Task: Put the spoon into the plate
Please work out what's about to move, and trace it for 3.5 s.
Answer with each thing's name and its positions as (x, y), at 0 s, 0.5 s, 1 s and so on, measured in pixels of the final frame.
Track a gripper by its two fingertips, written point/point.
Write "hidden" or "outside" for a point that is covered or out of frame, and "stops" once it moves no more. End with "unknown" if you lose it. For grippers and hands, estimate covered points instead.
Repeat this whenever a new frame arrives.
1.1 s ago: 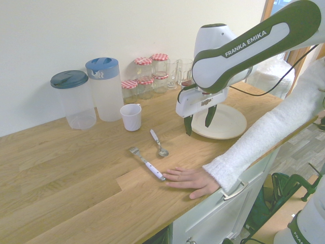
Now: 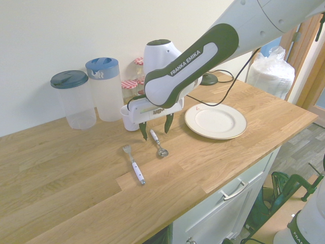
white-handled spoon: (159, 144) (159, 144) (159, 144) (160, 144) (163, 140) (176, 127) (207, 115) (224, 117)
robot gripper: (146, 140)/(166, 133) (148, 140)/(163, 134) (150, 140)/(161, 136) (152, 139)/(158, 137) (155, 135)/(159, 133) (168, 123)/(172, 121) (198, 111)/(203, 109) (216, 114)/(220, 111)

